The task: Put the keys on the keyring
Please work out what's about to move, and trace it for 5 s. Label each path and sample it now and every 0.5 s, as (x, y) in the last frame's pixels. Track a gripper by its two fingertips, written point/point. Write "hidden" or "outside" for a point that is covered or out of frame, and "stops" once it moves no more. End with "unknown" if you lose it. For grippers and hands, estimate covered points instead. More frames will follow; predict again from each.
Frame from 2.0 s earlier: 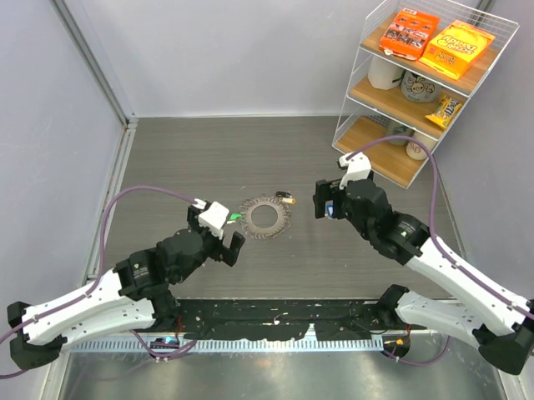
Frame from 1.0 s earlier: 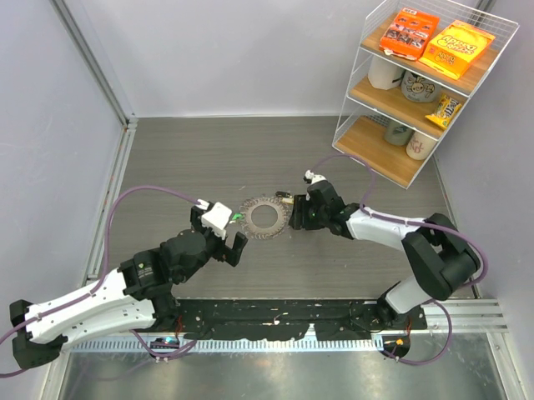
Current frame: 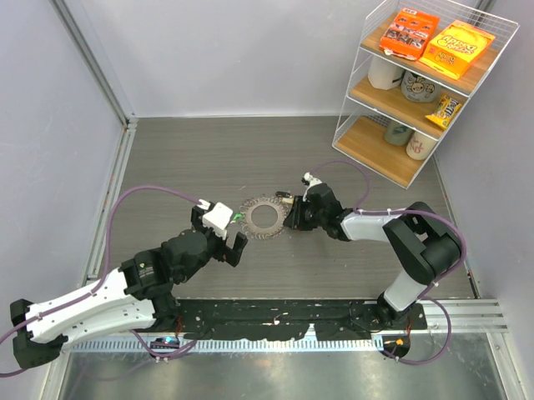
metal keyring disc with tagged keys: (264, 217) (264, 217) (269, 217) (287, 231) (277, 238) (274, 256) (269, 259) (265, 268) stops
robot's left gripper: (219, 221)/(246, 238) (219, 221)/(246, 238) (220, 222)/(246, 240) (223, 222)/(248, 242) (233, 222)/(252, 248) (244, 221)/(258, 253) (256, 221)/(266, 256) (265, 227)/(270, 255) (270, 238)/(271, 248) (272, 245)/(272, 251) (273, 248)/(273, 248)
robot's right gripper: (285, 224)/(290, 224) (287, 226)/(288, 226) (292, 223)/(292, 223) (297, 215)/(297, 215) (291, 229)/(291, 229) (286, 239)/(286, 239) (280, 240)/(280, 239) (278, 245)/(278, 244) (276, 248)/(276, 248) stops

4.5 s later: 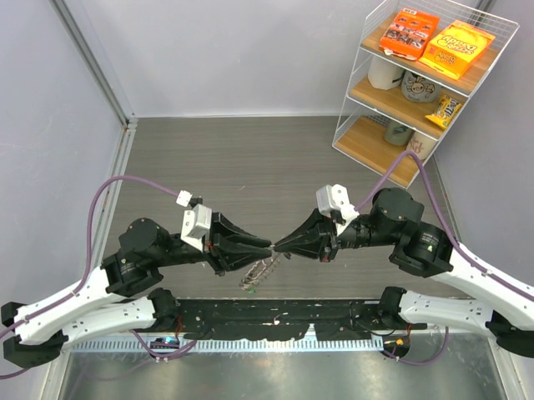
metal keyring disc with tagged keys: (261, 269) (263, 268) (265, 267) (265, 266) (263, 266) (260, 263) (257, 259) (256, 259) (255, 260) (255, 263) (254, 265)
robot's left gripper: (272, 245)/(272, 251) (273, 248)/(273, 248) (274, 246)/(274, 246) (271, 246)/(271, 246) (267, 251)/(267, 251) (265, 246)/(265, 246) (262, 240)/(262, 240) (259, 240)/(259, 240) (259, 242)/(259, 242) (259, 245)/(259, 245) (258, 248)/(258, 248)
robot's right gripper: (275, 247)/(275, 246) (275, 248)/(274, 248) (288, 256)/(287, 236) (291, 257)/(291, 233) (292, 267)/(289, 245) (284, 276)/(280, 253) (267, 273)/(266, 251) (266, 264)/(268, 243) (269, 257)/(271, 235) (265, 255)/(266, 233) (265, 255)/(266, 237)

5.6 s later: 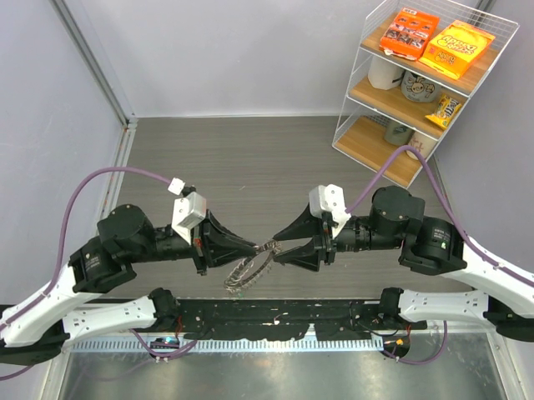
metal keyring disc with tagged keys: (252, 266) (251, 265) (250, 264) (250, 264) (250, 264) (250, 266) (260, 277) (269, 291) (259, 293) (254, 286) (261, 277)
robot's left gripper: (257, 249)/(257, 249) (261, 243)/(261, 243) (257, 239)/(257, 239) (257, 241)/(257, 241) (257, 241)/(257, 241) (256, 242)/(256, 242) (251, 243)/(251, 263) (255, 259)/(254, 283) (259, 265)/(259, 283) (261, 271)/(261, 275) (259, 273)/(259, 273)
robot's right gripper: (274, 258)/(274, 238) (271, 256)/(270, 239) (269, 256)/(268, 239) (261, 255)/(261, 239) (260, 253)/(259, 239) (257, 248)/(257, 247) (269, 256)/(269, 256) (274, 275)/(274, 275) (268, 276)/(268, 275) (263, 271)/(262, 271) (263, 274)/(263, 271)

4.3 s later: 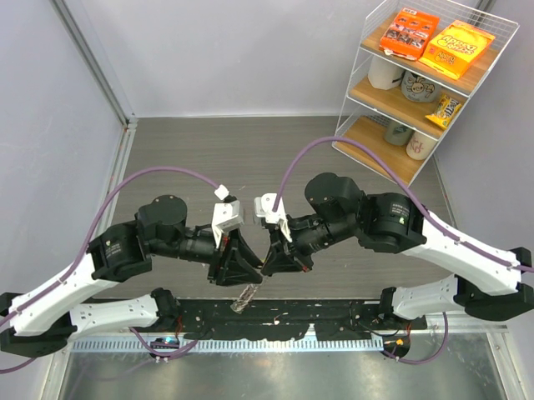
metal keyring disc with tagged keys: (251, 288) (259, 280) (266, 272) (268, 255) (266, 251) (265, 250) (265, 249) (266, 248) stops
robot's left gripper: (262, 268)/(262, 279) (259, 274)/(259, 274) (257, 267)/(257, 267) (258, 248)/(258, 248) (255, 243)/(255, 243) (253, 244)/(253, 244) (252, 243)/(252, 243) (254, 245)/(254, 245) stops
robot's right gripper: (263, 272)/(263, 271) (263, 273)/(263, 272) (275, 278)/(273, 257) (275, 270)/(273, 251) (262, 258)/(261, 245) (258, 254)/(257, 240) (257, 253)/(255, 239) (257, 255)/(255, 239) (256, 258)/(254, 241) (256, 260)/(253, 240) (256, 260)/(253, 237)

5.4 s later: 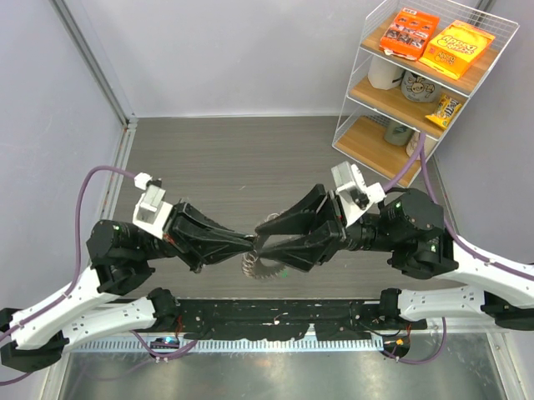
metal keyring disc with tagged keys: (267, 248) (272, 295) (261, 279) (268, 257) (265, 260) (262, 262) (260, 265) (261, 266) (261, 266) (258, 265) (258, 270)
robot's left gripper: (256, 247)/(256, 247) (259, 277)/(259, 277) (263, 255)/(263, 255) (269, 236)/(269, 236) (265, 238)/(265, 238) (263, 240)/(263, 240) (262, 241)/(262, 241) (260, 241)/(260, 241) (260, 241)/(260, 241) (261, 242)/(261, 242) (257, 240)/(257, 246)
robot's right gripper: (252, 245)/(251, 224) (233, 214)/(240, 200) (284, 210)/(293, 192) (283, 237)/(288, 216) (278, 250)/(281, 224) (270, 255)/(271, 230) (266, 251)/(266, 237) (265, 251)/(265, 240) (262, 251)/(262, 237) (261, 246)/(261, 245) (265, 252)/(265, 251)

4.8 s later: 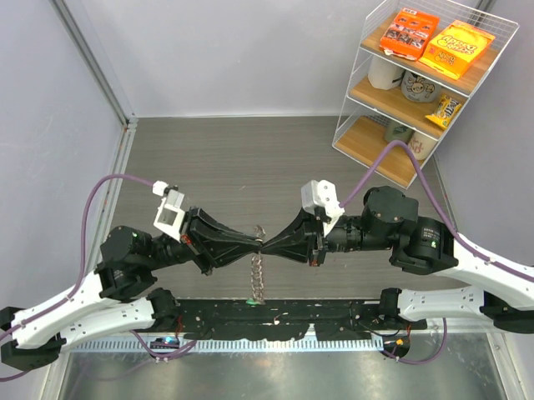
metal keyring disc with tagged keys: (258, 265) (257, 280) (256, 292) (252, 291) (248, 290) (250, 291) (254, 292) (253, 290) (251, 276) (254, 262) (253, 262)
robot's left gripper: (261, 242)/(261, 242) (246, 239)/(246, 257) (258, 259)/(255, 280) (253, 265)/(252, 283) (253, 267)/(253, 280) (251, 270)/(251, 275) (253, 268)/(253, 275) (254, 270)/(254, 270) (250, 258)/(250, 258) (257, 239)/(257, 239) (249, 237)/(249, 237)
robot's right gripper: (262, 248)/(262, 247) (273, 264)/(273, 263) (260, 276)/(260, 275) (263, 276)/(262, 276) (256, 274)/(256, 274) (258, 274)/(258, 274) (258, 275)/(258, 274) (258, 275)/(258, 274) (285, 271)/(283, 252) (280, 266)/(278, 246) (269, 241)/(271, 225)

